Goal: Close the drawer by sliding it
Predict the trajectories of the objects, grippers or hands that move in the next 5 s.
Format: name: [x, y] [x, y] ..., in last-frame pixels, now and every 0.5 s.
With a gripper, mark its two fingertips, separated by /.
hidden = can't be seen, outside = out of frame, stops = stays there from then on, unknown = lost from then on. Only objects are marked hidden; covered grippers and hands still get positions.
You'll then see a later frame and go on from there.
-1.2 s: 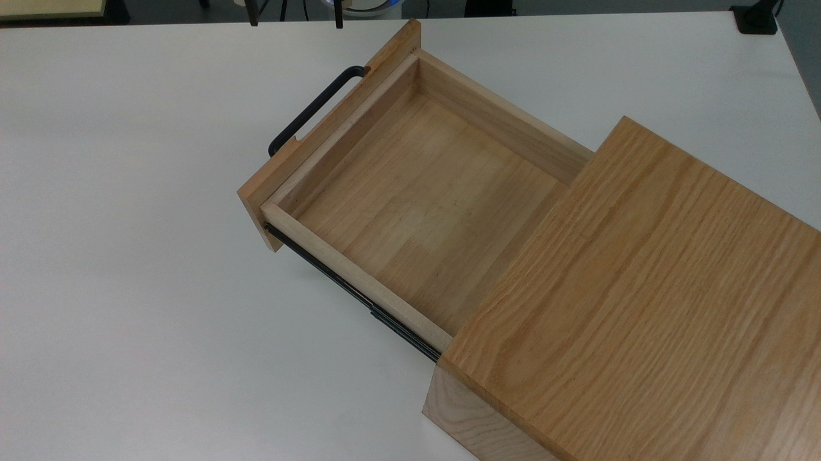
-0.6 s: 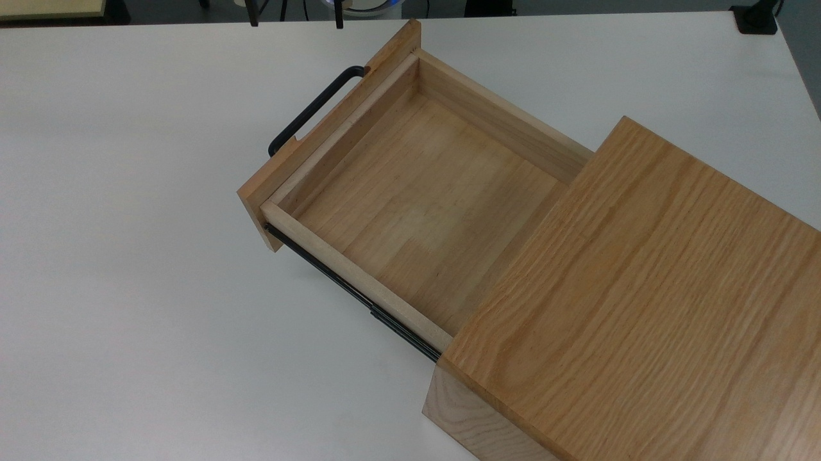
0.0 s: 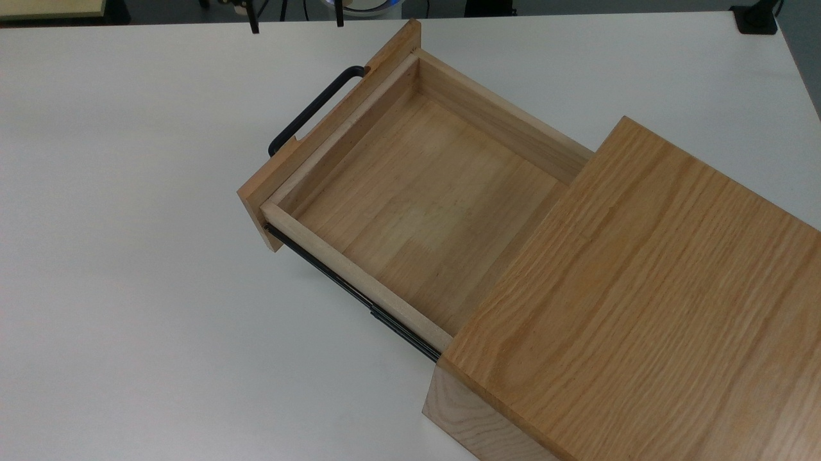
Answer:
wooden drawer with black handle: [422, 196] [422, 196] [423, 196] [431, 202] [474, 231] [539, 274] [592, 309] [626, 332] stops
gripper: [261, 29]/[337, 22] [268, 52]/[330, 39] [302, 95]/[303, 95] [316, 122]/[317, 122] [339, 163]/[340, 163] [400, 204]/[400, 204] [458, 244]/[459, 244] [473, 261]/[473, 261] [470, 262]/[470, 263] [407, 186]/[407, 186] [354, 49]/[356, 49]

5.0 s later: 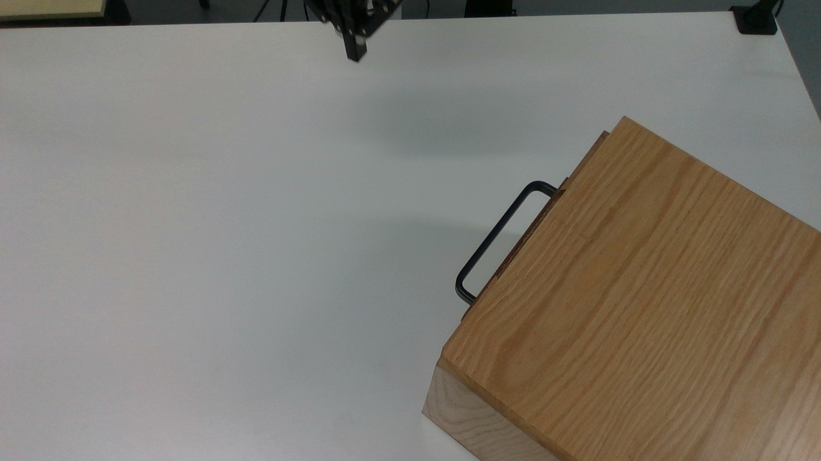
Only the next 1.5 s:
gripper: [357, 56]/[359, 57] [337, 29]/[351, 31] [270, 24]/[341, 20] [256, 20]/[332, 19]

